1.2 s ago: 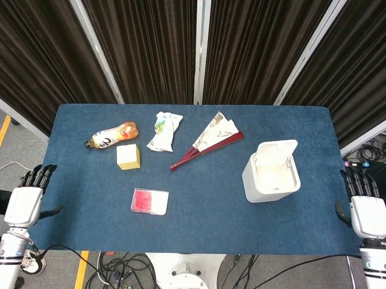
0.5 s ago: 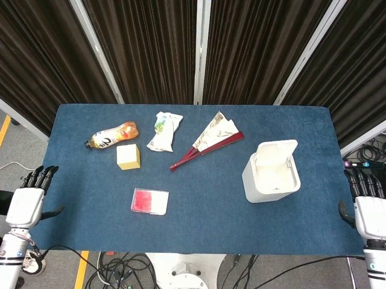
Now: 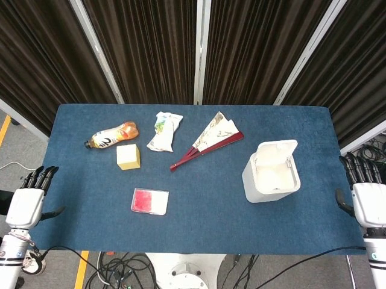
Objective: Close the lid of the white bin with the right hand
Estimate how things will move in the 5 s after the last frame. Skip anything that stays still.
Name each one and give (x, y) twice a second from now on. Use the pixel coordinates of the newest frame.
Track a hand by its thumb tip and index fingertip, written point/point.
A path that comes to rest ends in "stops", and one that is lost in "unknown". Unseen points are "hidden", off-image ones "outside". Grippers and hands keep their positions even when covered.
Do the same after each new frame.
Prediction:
white bin lid: (276, 152) (276, 152) (276, 152) (274, 154) (274, 155) (273, 161) (273, 169) stops
right robot hand: (337, 189)/(340, 157) (318, 146)/(312, 114) (282, 119)/(273, 93) (271, 126)/(261, 126) (273, 134)/(266, 143) (272, 150)/(267, 161) (273, 165)/(269, 175) (273, 170)/(269, 180) (273, 169)/(268, 180) (276, 167)/(270, 178) (301, 177)/(300, 169)

